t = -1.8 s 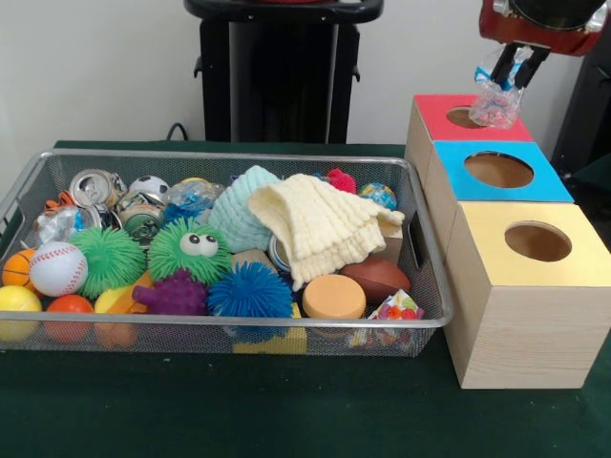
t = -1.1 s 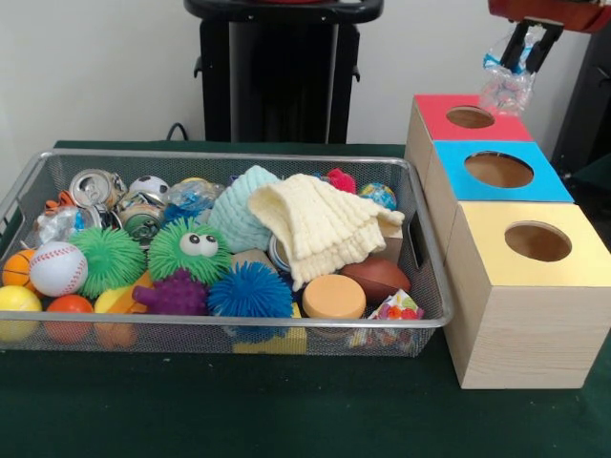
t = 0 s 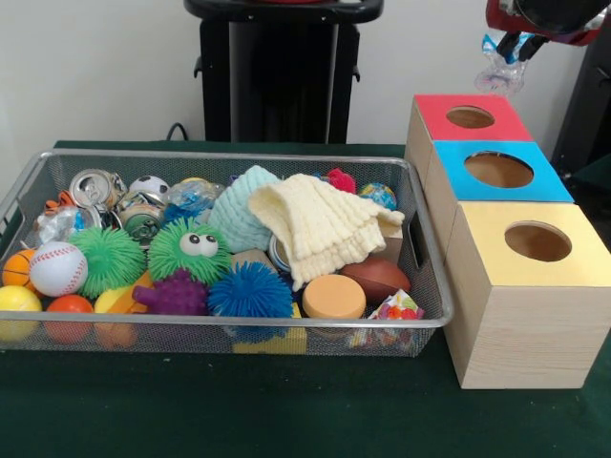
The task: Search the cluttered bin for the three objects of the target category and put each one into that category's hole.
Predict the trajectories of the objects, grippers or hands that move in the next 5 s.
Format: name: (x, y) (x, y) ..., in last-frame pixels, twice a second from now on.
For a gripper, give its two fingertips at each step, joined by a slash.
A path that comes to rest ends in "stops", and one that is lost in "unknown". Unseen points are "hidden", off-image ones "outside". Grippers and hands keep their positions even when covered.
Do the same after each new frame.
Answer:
crushed clear plastic bottle with blue label: (503, 63) (507, 82) (507, 99) (504, 107) (503, 103) (518, 111) (526, 123) (522, 123) (513, 117) stops
gripper: (506, 56)/(503, 56) (511, 71)/(508, 70) (512, 93)/(510, 93) (508, 99)/(505, 99) (508, 96)/(505, 96) (520, 101)/(517, 100) (530, 112)/(527, 111) (529, 120)/(526, 120) (517, 107)/(514, 106) stops

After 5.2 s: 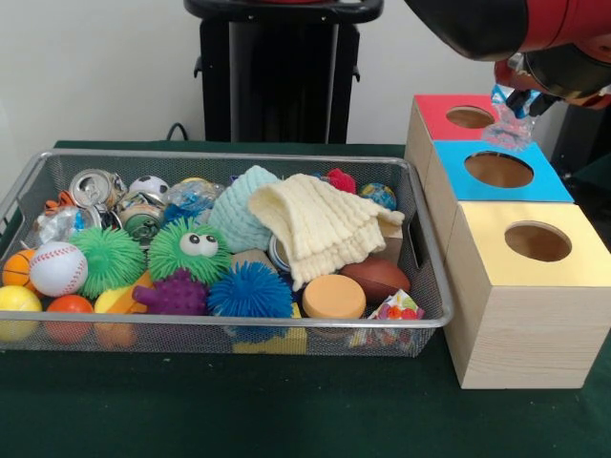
crushed clear plastic bottle with blue label: (511, 118) (506, 113) (495, 101) (495, 107) (501, 120) (507, 123) (507, 123) hidden hidden hidden hidden
gripper: (516, 110)/(513, 110) (512, 106)/(509, 105) (502, 90)/(499, 89) (501, 95)/(498, 94) (507, 112)/(504, 111) (512, 116)/(509, 115) (518, 117)/(502, 113) (528, 120)/(491, 112) (527, 123)/(490, 114) (525, 205)/(486, 197) (558, 310)/(507, 306)

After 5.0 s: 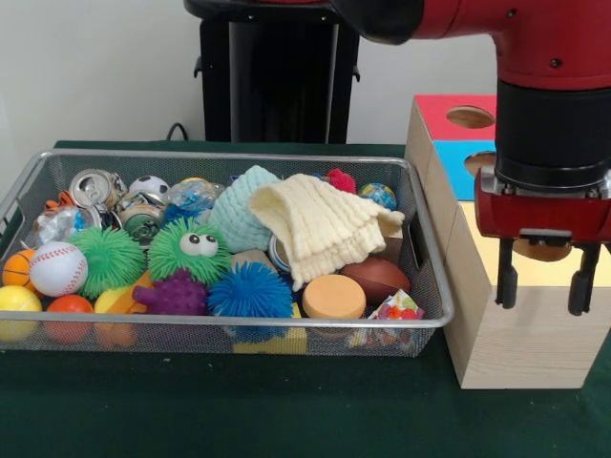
gripper: (558, 310)/(507, 306) (560, 293)/(508, 290) (551, 276)/(502, 274) (521, 275)/(472, 272) (505, 269)/(457, 266) (503, 261)/(455, 258) (471, 263)/(424, 258) (455, 211)/(407, 204) (430, 169)/(385, 159) (430, 169)/(387, 157) (408, 182)/(366, 170)

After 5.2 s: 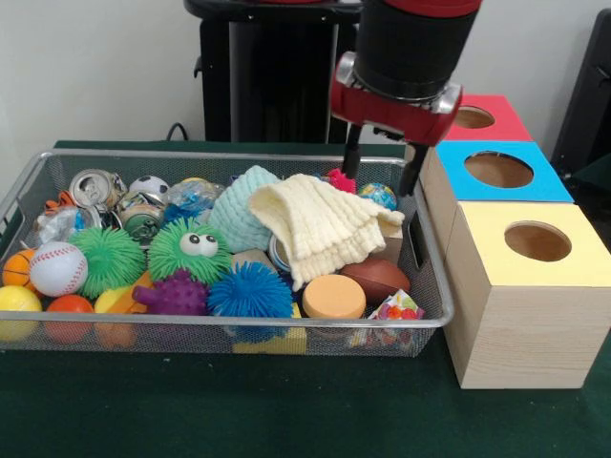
gripper: (389, 190)/(349, 177) (314, 222)/(275, 208) (306, 216)/(268, 202) (370, 157)/(329, 144) (356, 168)/(313, 156) (318, 229)/(275, 218) (334, 230)/(291, 220) (348, 218)/(304, 207) (287, 221)/(246, 207) (265, 209)/(225, 195) (270, 187)/(228, 172)

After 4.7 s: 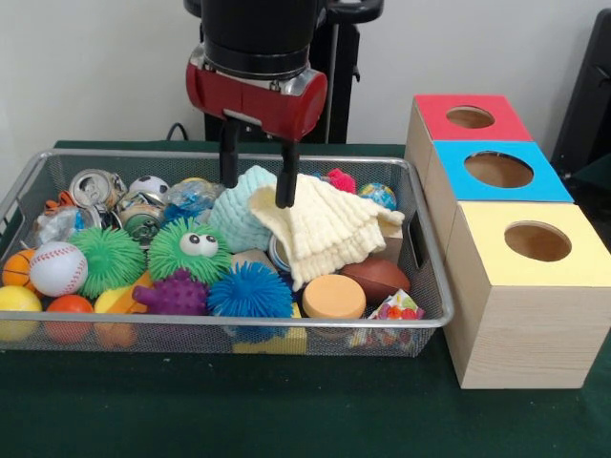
gripper: (267, 200)/(226, 186) (269, 178)/(227, 163) (262, 166)/(222, 149) (251, 150)/(213, 131) (235, 167)/(196, 147) (232, 178)/(194, 158) (200, 185)/(162, 165) (62, 184)/(27, 162) (94, 167)/(58, 147) (159, 146)/(120, 129) (172, 147)/(133, 129)

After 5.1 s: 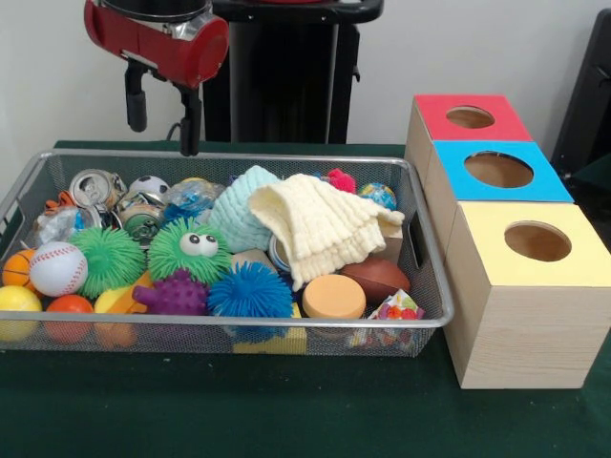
gripper: (172, 147)/(133, 130) (179, 144)/(140, 127) (191, 138)/(151, 121) (195, 153)/(156, 136) (214, 188)/(176, 172) (245, 220)/(208, 205) (263, 223)/(225, 208) (181, 199)/(144, 182) (67, 178)/(31, 160) (125, 182)/(85, 167) (180, 115)/(141, 103)

